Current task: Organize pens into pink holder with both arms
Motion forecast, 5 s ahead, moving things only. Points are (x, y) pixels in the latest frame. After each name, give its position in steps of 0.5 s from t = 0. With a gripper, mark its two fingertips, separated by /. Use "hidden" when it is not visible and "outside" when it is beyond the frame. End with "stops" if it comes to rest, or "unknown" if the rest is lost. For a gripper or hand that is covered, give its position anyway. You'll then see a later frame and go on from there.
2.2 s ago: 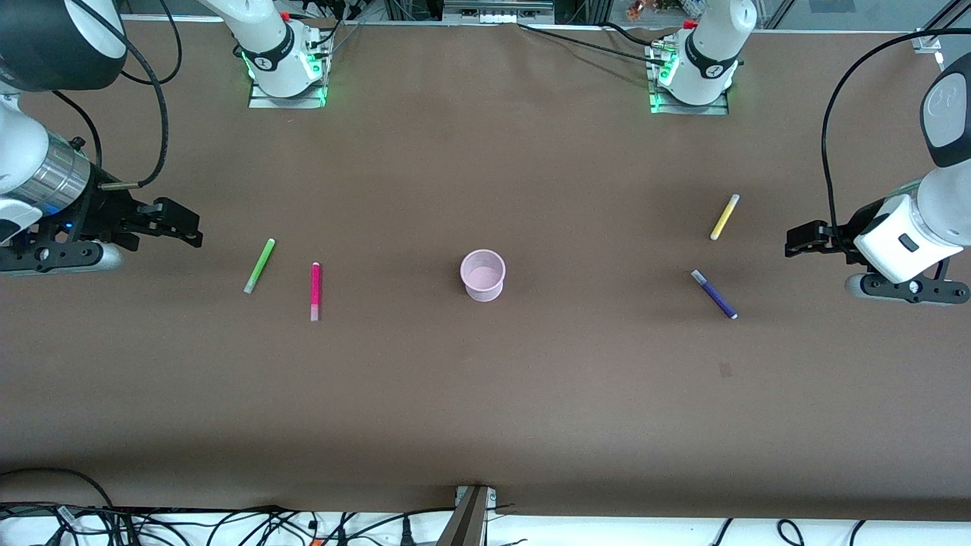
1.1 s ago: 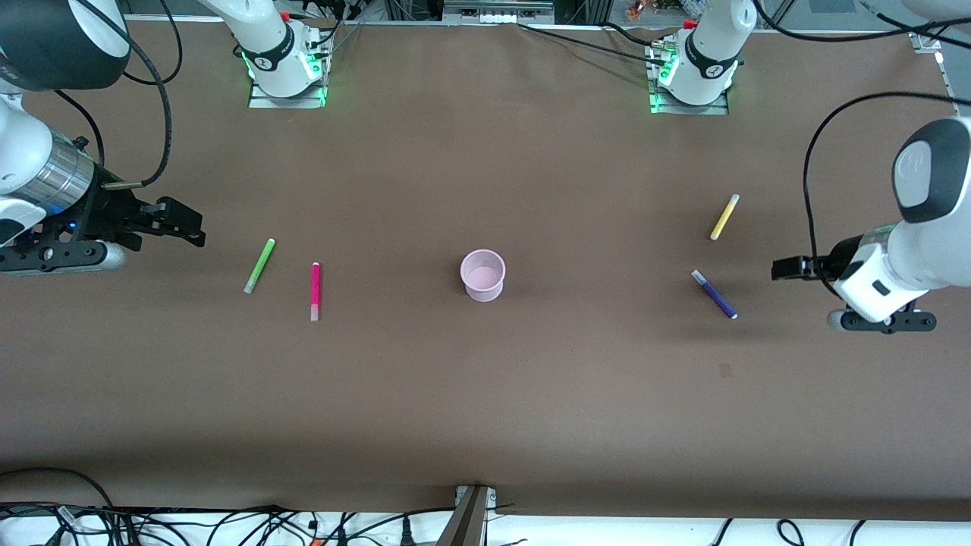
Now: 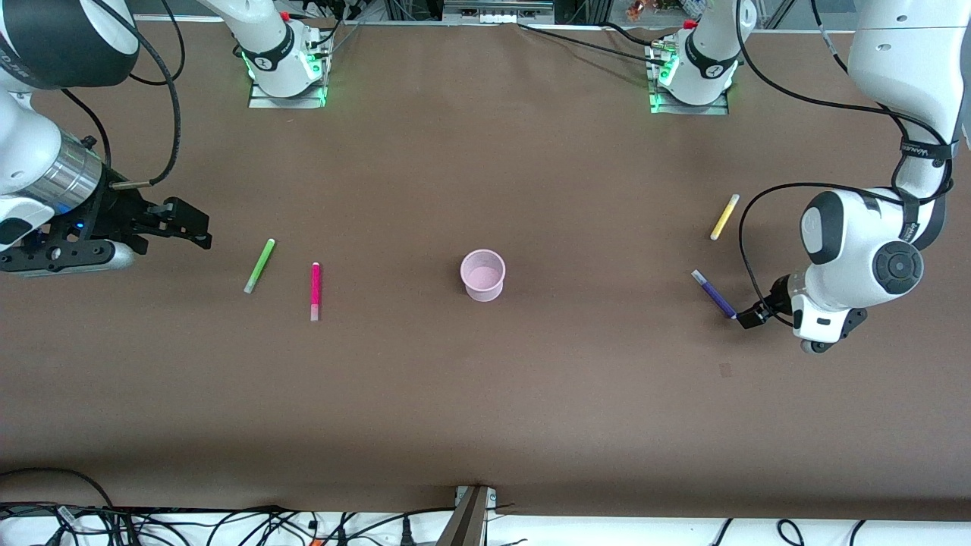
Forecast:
purple pen: (715, 294) (715, 294) (715, 294) (715, 294) (713, 297) (702, 285) (637, 266) (548, 246) (518, 257) (505, 273) (495, 268)
robot's left gripper: (739, 319)/(770, 295) (721, 322)/(749, 299) (708, 320)/(736, 299) (713, 315)/(726, 305) (717, 313)/(723, 309) (728, 307)/(734, 302) (636, 278)/(642, 271) (560, 257)/(563, 249) (530, 265)/(533, 259) (517, 284)/(523, 278) (504, 280)/(510, 275)
robot's right gripper: (148, 249)/(206, 244) (146, 254)/(204, 249) (145, 254)/(204, 250) (159, 256)/(216, 251) (201, 269)/(254, 264) (238, 285)/(285, 281) (252, 278)/(295, 275) (273, 283)/(313, 280) (281, 277)/(317, 275) (292, 278)/(321, 276) (295, 277)/(324, 276)

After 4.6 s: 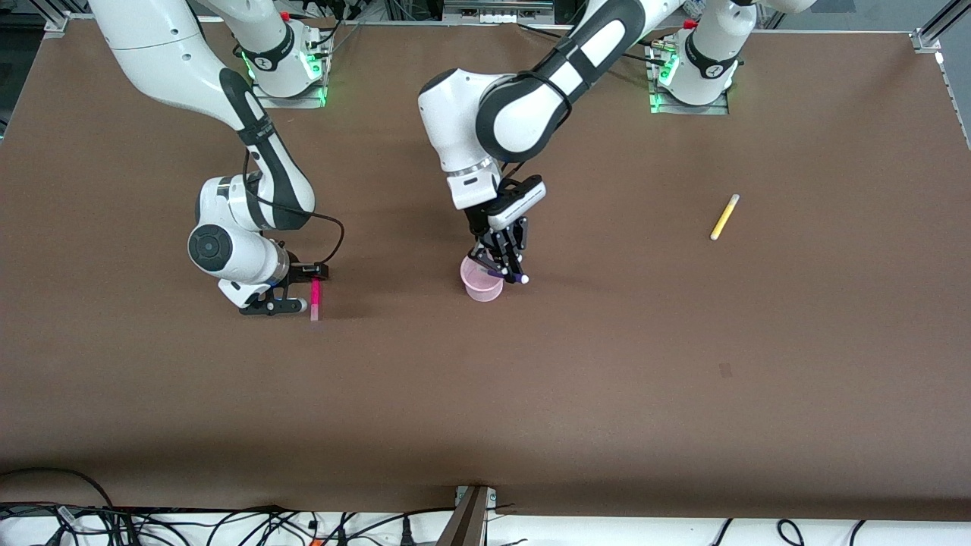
purple pen: (499, 271) (493, 267) (487, 268) (481, 268) (476, 267) (476, 267) hidden hidden hidden hidden hidden
pink pen: (316, 291) (316, 291) (316, 291) (317, 291) (323, 290) (337, 289) (399, 290) (460, 292) (490, 294) (495, 290) (497, 284)
robot's left gripper: (510, 282)/(516, 277) (505, 280)/(511, 275) (507, 282)/(513, 277) (498, 288)/(525, 267) (539, 293)/(575, 260) (642, 266)/(694, 242) (752, 256)/(808, 251) (771, 253)/(825, 250) (791, 253)/(846, 253) stops
robot's right gripper: (292, 278)/(322, 276) (295, 277)/(325, 276) (309, 276)/(328, 275) (319, 274)/(332, 274) (321, 273)/(329, 273) (328, 258)/(336, 259) (404, 239)/(412, 243) (480, 264)/(486, 271) (511, 276)/(514, 285) (513, 277)/(516, 286) (514, 267)/(516, 277)

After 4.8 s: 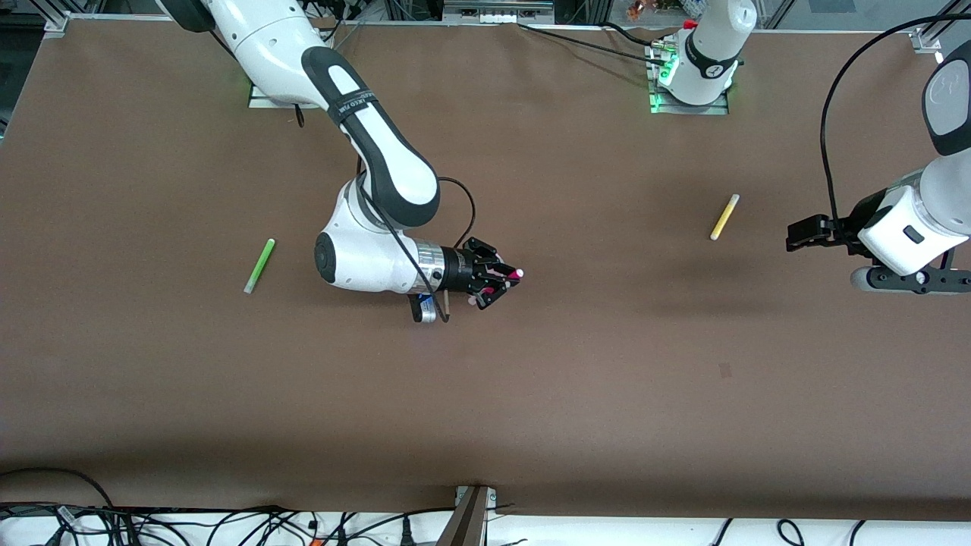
robot's right gripper: (513, 271)/(516, 280) (518, 263)/(521, 272) (517, 258)/(520, 267) (516, 257)/(519, 267) (512, 255)/(515, 266) (501, 245)/(511, 279) (458, 251)/(479, 287) (364, 250)/(396, 282) (219, 229)/(260, 249) (132, 221)/(183, 229) (108, 213)/(163, 219)

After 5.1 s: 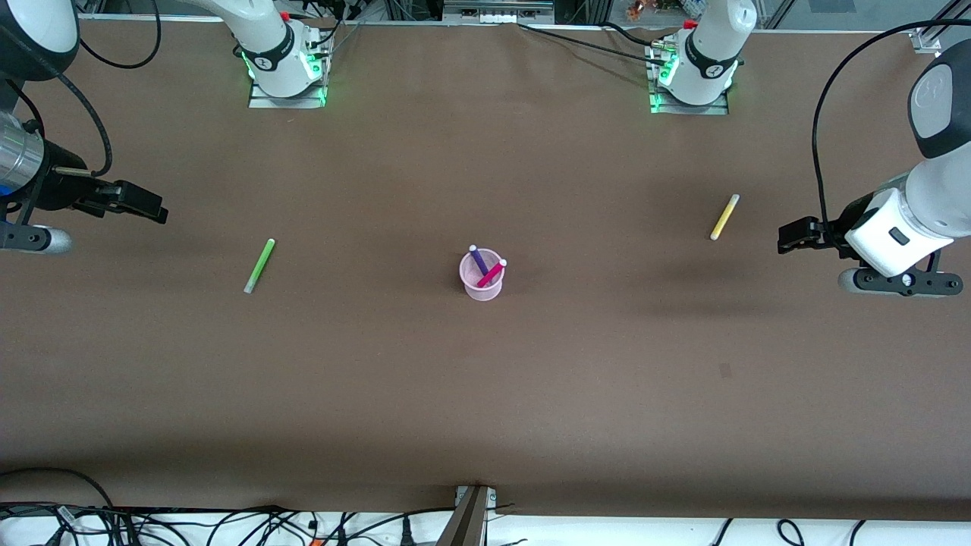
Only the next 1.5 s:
robot's right gripper: (107, 212)/(162, 217) (78, 197)/(135, 202) (73, 188)/(133, 191) (77, 184)/(139, 181)

